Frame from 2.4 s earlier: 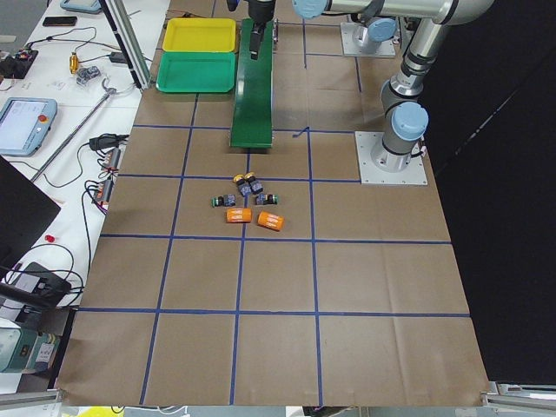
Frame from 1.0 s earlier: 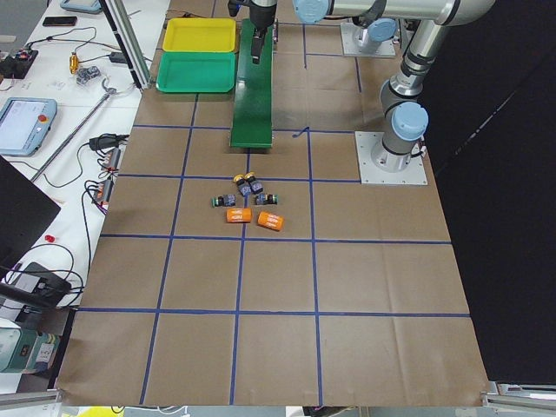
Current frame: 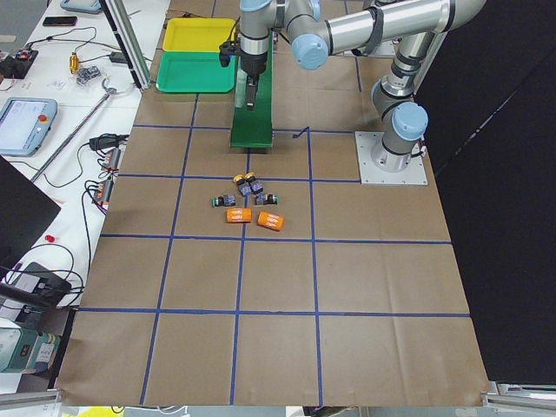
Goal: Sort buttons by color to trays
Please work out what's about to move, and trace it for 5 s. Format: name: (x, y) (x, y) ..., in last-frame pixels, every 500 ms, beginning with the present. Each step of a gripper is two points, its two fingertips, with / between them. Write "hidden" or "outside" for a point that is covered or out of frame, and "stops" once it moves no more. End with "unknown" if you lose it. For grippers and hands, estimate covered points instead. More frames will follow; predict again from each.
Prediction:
orange cylinder: (270, 221) (270, 221) (270, 221) (270, 221) (269, 219) (261, 210) (256, 183) (252, 135) (254, 115) hidden hidden
robot's left gripper: (250, 110)/(253, 93) (253, 159)/(255, 138) (258, 206)/(266, 183) (265, 230)/(275, 208) (272, 228)/(281, 209) (271, 224)/(276, 213) (251, 192)/(260, 183) (244, 140)/(256, 135) (250, 116)/(262, 115) stops

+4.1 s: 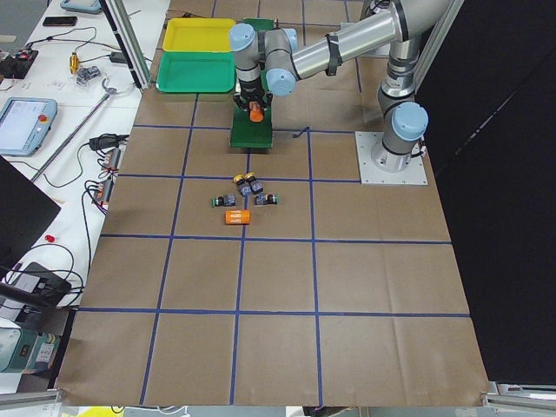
orange cylinder: (255, 112) hidden hidden hidden (256, 88) (256, 81) (256, 74) (257, 67) (257, 59) (258, 52) (258, 46)
green push button: (267, 200) (267, 200) (267, 200) (267, 200) (267, 200) (267, 200) (266, 200) (264, 201) (263, 201) (254, 182) (246, 153)
robot's left gripper: (251, 115)/(263, 115) (251, 115)/(263, 115) (244, 115)/(265, 114) (242, 146)/(265, 140) (251, 180)/(270, 167) (259, 198)/(270, 180) (261, 204)/(269, 186) (263, 207)/(270, 191) (264, 205)/(267, 197) (252, 196)/(258, 190) (240, 151)/(249, 148)
robot's right gripper: outside outside outside outside outside (281, 4)/(262, 2) (277, 3)/(256, 3) stops

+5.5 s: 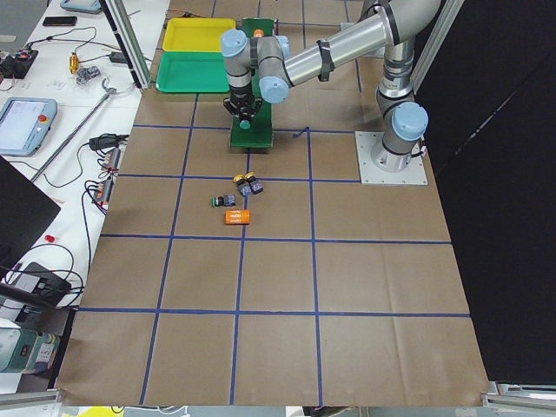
orange cylinder: (259, 38) (259, 32) (259, 27) (260, 21) (260, 16) (262, 15) (265, 14) (268, 14) (270, 14) stops
orange cylinder: (237, 217) (237, 217) (237, 217) (237, 217) (237, 217) (237, 218) (236, 219) (236, 220) (239, 193) (245, 156) (250, 119)
green push button: (245, 120) (251, 117) hidden hidden (254, 88) (254, 84) (255, 77) (255, 70) hidden hidden hidden
robot's left gripper: (242, 121)/(251, 121) (248, 117)/(257, 117) (236, 118)/(259, 116) (230, 157)/(253, 149) (228, 198)/(247, 184) (230, 220)/(243, 200) (231, 226)/(242, 207) (232, 227)/(241, 212) (225, 210)/(234, 200) (229, 155)/(241, 150) (245, 122)/(257, 121)
robot's right gripper: (273, 3)/(253, 3) (274, 5)/(253, 3) (274, 4)/(253, 3) (274, 5)/(254, 3) (274, 5)/(254, 4) (274, 6)/(254, 5) (274, 6)/(254, 5) (275, 8)/(254, 7) (270, 21)/(250, 19) (264, 44)/(245, 42) (266, 51)/(247, 51)

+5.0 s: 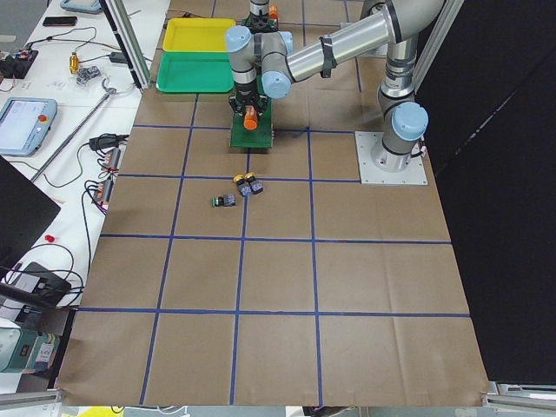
orange cylinder: (250, 118) (255, 118) hidden hidden hidden hidden (257, 79) (258, 71) (258, 64) (259, 56) (259, 49)
green push button: hidden hidden hidden (224, 28) (221, 37) (216, 55) (212, 70) stops
green push button: (223, 201) (223, 201) (223, 201) (223, 201) (223, 201) (223, 201) (223, 200) (222, 197) (229, 177) (240, 151) (251, 125)
robot's left gripper: (245, 122)/(258, 121) (248, 121)/(264, 121) (240, 132)/(261, 128) (231, 170)/(248, 159) (218, 192)/(226, 175) (221, 202)/(226, 185) (223, 206)/(228, 191) (223, 203)/(225, 195) (220, 186)/(225, 178) (231, 143)/(241, 139) (247, 129)/(257, 128)
robot's right gripper: (265, 51)/(247, 51) (261, 48)/(250, 48) (255, 38)/(248, 38) (236, 29)/(228, 28) (216, 52)/(208, 50) (215, 54)/(201, 51) (222, 42)/(202, 37) (259, 9)/(239, 6) (273, 8)/(252, 8) (275, 14)/(254, 14) (275, 15)/(254, 16)

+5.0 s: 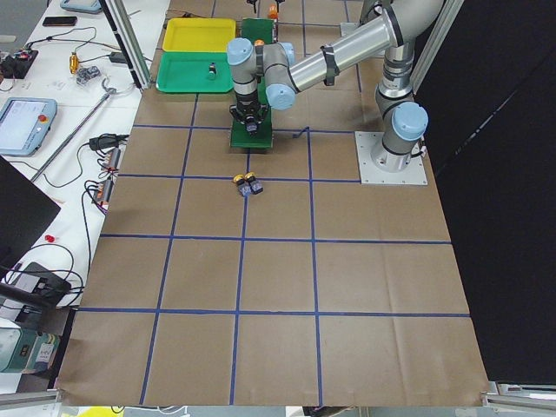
orange cylinder: (259, 49) (259, 43) (259, 37) (260, 30) (261, 24) (261, 20) (262, 16) stops
green push button: (251, 124) (252, 120) (253, 115) (253, 105) (253, 95) (253, 88) (254, 81) (254, 74) (254, 67) (253, 60) (250, 51)
yellow push button: (242, 185) (242, 185) (242, 185) (242, 185) (242, 185) (242, 185) (242, 186) (242, 187) (241, 187) (237, 185) (234, 169)
robot's left gripper: (247, 128)/(257, 128) (245, 124)/(260, 124) (233, 135)/(256, 132) (232, 166)/(252, 157) (224, 183)/(244, 173) (227, 188)/(247, 178) (229, 192)/(249, 181) (225, 193)/(245, 182) (230, 193)/(243, 186) (232, 189)/(234, 188) (231, 175)/(233, 174)
robot's right gripper: (275, 15)/(254, 16) (276, 17)/(256, 18) (276, 17)/(256, 18) (272, 22)/(252, 22) (271, 26)/(251, 25) (270, 28)/(250, 28) (267, 41)/(247, 40) (263, 63)/(243, 61) (262, 69)/(243, 68) (258, 61)/(243, 61) (254, 54)/(247, 54)

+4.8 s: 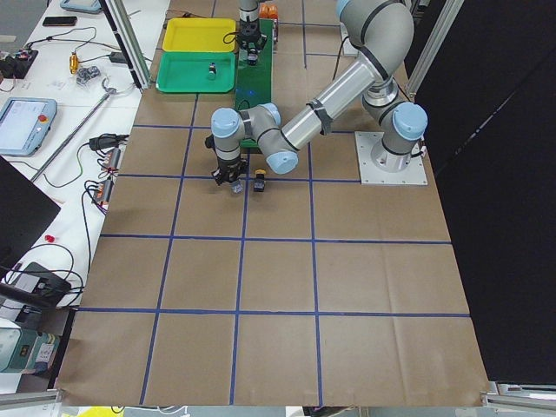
green push button: (252, 56) (246, 38) (227, 47) (207, 58) (198, 63) stops
yellow push button: (234, 182) (234, 140) (241, 128) (248, 117) hidden hidden hidden (253, 84) (253, 77) hidden hidden
yellow push button: (259, 181) (259, 181) (259, 181) (259, 181) (259, 181) (259, 181) (259, 181) (259, 181) (259, 181) (257, 168) (255, 151)
robot's left gripper: (231, 182)/(233, 181) (232, 143)/(234, 142) (247, 115)/(249, 115) (250, 116)/(257, 115) (246, 109)/(261, 107) (247, 121)/(264, 117) (251, 158)/(269, 154) (249, 176)/(266, 176) (253, 179)/(273, 181) (256, 182)/(266, 183) (249, 170)/(259, 172)
robot's right gripper: (255, 59)/(248, 59) (249, 41)/(242, 40) (219, 42)/(212, 41) (204, 47)/(188, 42) (222, 26)/(202, 24) (254, 16)/(234, 18) (261, 18)/(242, 20) (262, 25)/(242, 26) (262, 45)/(242, 45) (265, 64)/(245, 65) (265, 65)/(246, 66)

